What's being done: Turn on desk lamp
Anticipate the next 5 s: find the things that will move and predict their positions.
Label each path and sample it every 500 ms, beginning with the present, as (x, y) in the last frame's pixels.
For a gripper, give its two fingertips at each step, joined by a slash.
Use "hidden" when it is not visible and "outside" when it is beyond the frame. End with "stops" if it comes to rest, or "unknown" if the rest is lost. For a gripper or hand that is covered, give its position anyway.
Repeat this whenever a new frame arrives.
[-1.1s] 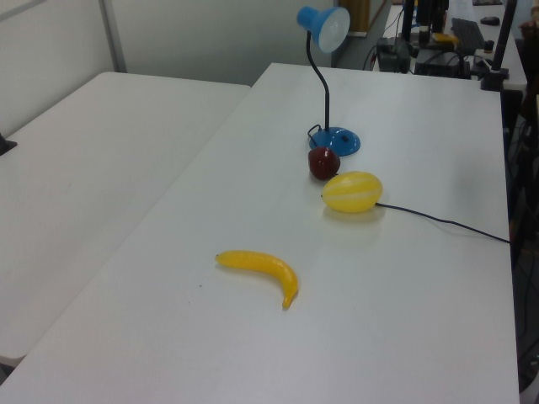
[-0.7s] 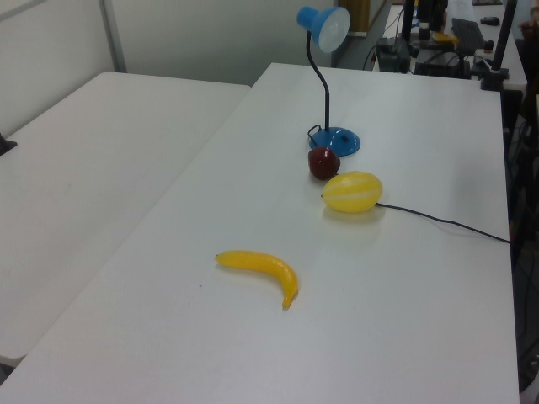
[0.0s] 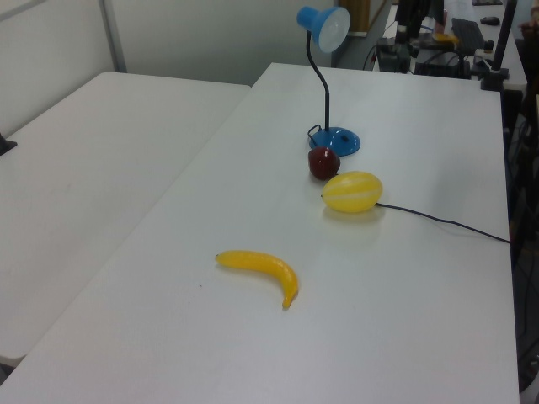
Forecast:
gripper: (414, 39)/(401, 44) (375, 73)/(370, 75) (351, 81)/(351, 81) (354, 89)/(354, 89) (347, 110)/(347, 110) (344, 125)/(343, 125) (345, 133)/(345, 133) (343, 130)/(343, 130) (342, 134)/(342, 135) stops

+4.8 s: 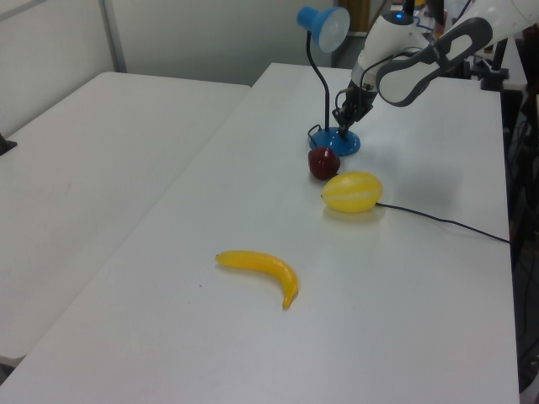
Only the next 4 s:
gripper: (342, 134)/(342, 134) (344, 134)/(343, 134) (345, 135)/(344, 135) (345, 136)/(344, 136) (340, 135)/(340, 135) (341, 133)/(341, 133) (374, 97)/(367, 100) (410, 83)/(396, 98) (418, 74)/(407, 88)

